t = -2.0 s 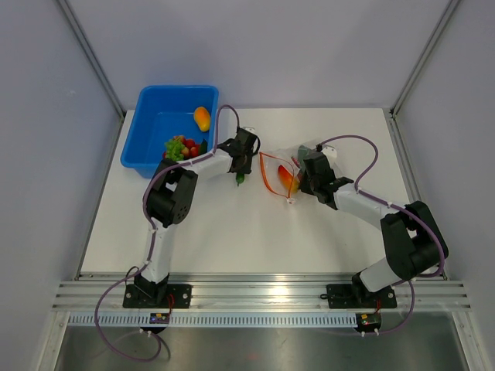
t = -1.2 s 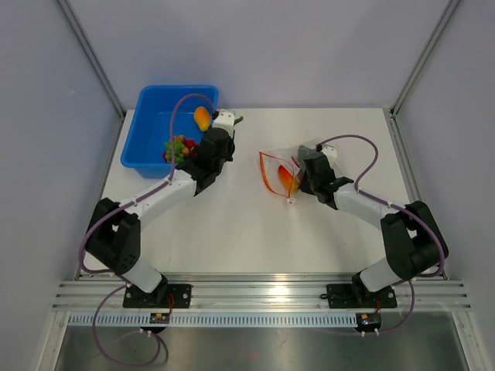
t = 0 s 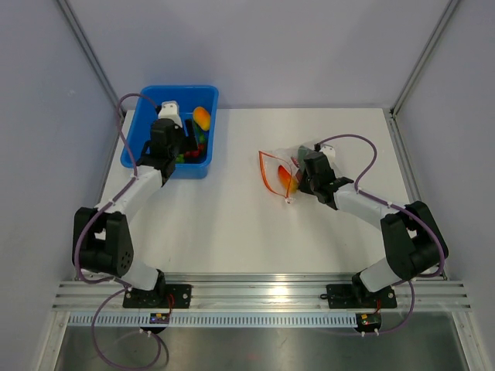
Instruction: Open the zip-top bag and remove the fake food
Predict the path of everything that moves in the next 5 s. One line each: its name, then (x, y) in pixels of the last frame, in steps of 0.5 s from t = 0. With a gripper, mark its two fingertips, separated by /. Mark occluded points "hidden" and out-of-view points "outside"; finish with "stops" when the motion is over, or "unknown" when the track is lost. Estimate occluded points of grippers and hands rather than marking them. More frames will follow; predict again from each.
red-orange mango: (288, 179) (281, 177) (280, 178) (280, 179) (280, 180) (281, 179) (282, 177) (278, 177) (270, 178) (265, 178) (261, 177)
red chili pepper: (300, 172) (294, 173) (294, 174) (294, 175) (293, 176) (293, 177) stops
robot's left gripper: (175, 139)/(195, 137) (231, 148)/(247, 161) (248, 163)/(261, 175) (255, 161)/(269, 171) (261, 167)/(277, 174) (263, 174)/(279, 179) (262, 175)/(278, 180) (262, 168)/(280, 175) (261, 171)/(279, 178) (260, 172)/(275, 178) (260, 172)/(273, 178)
robot's right gripper: (301, 183)/(301, 183) (292, 182)/(292, 182) (293, 183)/(293, 183) (293, 183)/(293, 183) (293, 182)/(293, 182) (291, 181)/(296, 182) (289, 162)/(293, 163) (287, 167)/(289, 168) (282, 170)/(284, 170) (281, 170)/(283, 171) (284, 175)/(285, 175)

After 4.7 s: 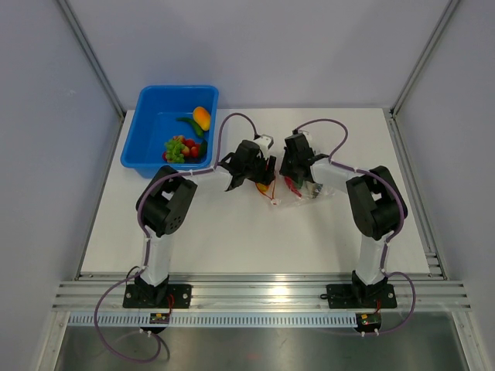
green chili pepper: (191, 124) (191, 124) (191, 124) (191, 124) (193, 125) (192, 124) (187, 121) (184, 121) stops
red-orange mango: (263, 178) (260, 177) (251, 171) (222, 144) (189, 144) (181, 142) (196, 134) stops
robot's left gripper: (260, 172)/(273, 177) (256, 171)/(270, 177) (246, 166)/(260, 173) (213, 134)/(230, 138) (170, 136)/(185, 131) (167, 136)/(184, 131) (163, 135)/(187, 132) (218, 141)/(240, 155) (223, 154)/(244, 167) (222, 150)/(244, 163) (227, 152)/(248, 162)
robot's right gripper: (282, 171)/(283, 172) (288, 175)/(290, 175) (291, 176)/(292, 177) (291, 176)/(292, 177) (291, 176)/(292, 177) (290, 177)/(291, 177) (290, 177)/(291, 178) (286, 178)/(297, 181) (270, 180)/(282, 180) (259, 178)/(270, 176) (264, 177)/(265, 176)

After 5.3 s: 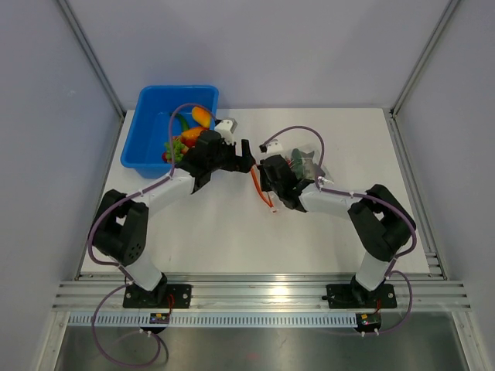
clear zip-top bag with orange zipper: (292, 176) (282, 178) (275, 179) (274, 178) (275, 178) (275, 178) (277, 178) (279, 179) (283, 179) (287, 179) (290, 179)
red chili pepper: (289, 176) (277, 178) (269, 179) (269, 179) (270, 179) (271, 178) (265, 181) (258, 185) (259, 185) (263, 183) (267, 182)
dark green cucumber: (297, 166) (285, 169) (277, 169) (278, 169) (279, 169) (279, 169) (277, 172) (274, 176) (278, 177) (283, 177) (285, 177)
gray toy fish: (312, 172) (300, 174) (293, 177) (294, 177) (295, 177) (295, 177) (294, 178) (294, 180) (298, 181) (302, 181) (305, 180)
robot's left gripper: (233, 157)/(254, 161) (239, 169)/(258, 166) (245, 170)/(251, 168) (243, 165)/(245, 164) (245, 162)/(245, 162) (246, 162)/(246, 162) (246, 162)/(246, 162) (247, 162)/(247, 162) (246, 159)/(250, 159) (239, 158)/(248, 159) (230, 154)/(249, 164)
robot's right gripper: (262, 177)/(262, 177) (252, 175)/(252, 175) (243, 179)/(248, 176) (265, 171)/(275, 169) (294, 165)/(309, 168) (300, 170)/(300, 170) (300, 158)/(300, 158) (307, 173)/(307, 173) (310, 173)/(310, 173) (318, 174)/(318, 174) (319, 173)/(319, 173)

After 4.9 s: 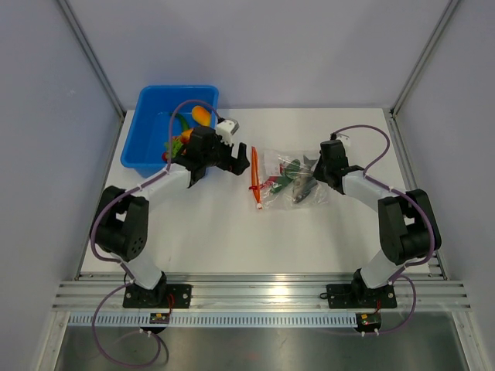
red chili pepper: (267, 182) (267, 182) (267, 182) (266, 183) (264, 183) (262, 182) (257, 178) (250, 173) (248, 175) (237, 168) (227, 161)
robot's left gripper: (229, 154)/(249, 163) (239, 161)/(251, 167) (248, 171)/(258, 179) (257, 178)/(266, 189) (260, 182)/(268, 194) (262, 186)/(264, 189) (256, 181)/(258, 184) (244, 175)/(246, 178) (243, 181)/(246, 184) (238, 179)/(241, 182) (214, 150)/(218, 152)

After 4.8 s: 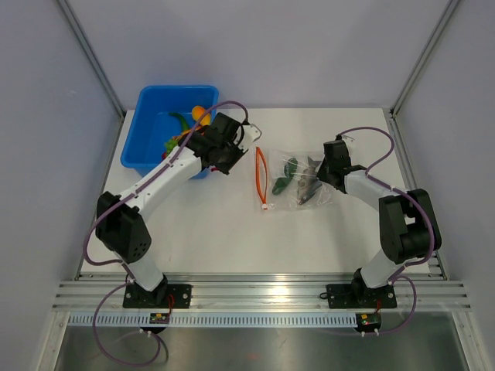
red chili pepper: (227, 161) hidden hidden (203, 130) stops
robot's left gripper: (227, 164)/(230, 167) (190, 135)/(193, 137) (195, 121)/(199, 123) (183, 129)/(206, 136) (194, 129)/(217, 138) (227, 153)/(241, 162) (242, 164)/(252, 173) (254, 176)/(263, 186) (264, 186)/(273, 200) (267, 184)/(278, 200) (269, 185)/(281, 201)
robot's right gripper: (323, 175)/(323, 175) (323, 175)/(323, 175) (322, 175)/(322, 175) (322, 175)/(322, 175) (322, 175)/(322, 175) (322, 175)/(322, 175) (322, 175)/(322, 175) (321, 175)/(321, 175) (321, 175)/(321, 175) (317, 176)/(317, 176) (311, 173)/(311, 173)

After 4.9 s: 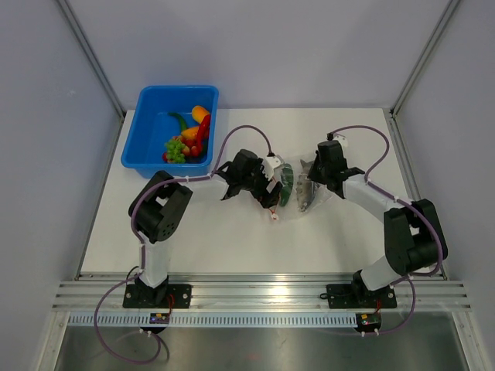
robot's left gripper: (268, 185)/(280, 202) (267, 181)/(280, 196) (268, 181)/(281, 195) (268, 181)/(280, 194) (259, 175)/(272, 184) (266, 183)/(283, 184) (275, 190)/(282, 191) (275, 185)/(275, 185) (269, 174)/(269, 174) stops
robot's right gripper: (312, 173)/(312, 173) (310, 174)/(310, 174) (313, 171)/(313, 171) (316, 173)/(316, 173) (319, 175)/(319, 175) (318, 176)/(318, 176) (319, 176)/(319, 176) (321, 172)/(321, 172) (327, 168)/(327, 168) (330, 163)/(330, 163) (330, 161)/(330, 161)

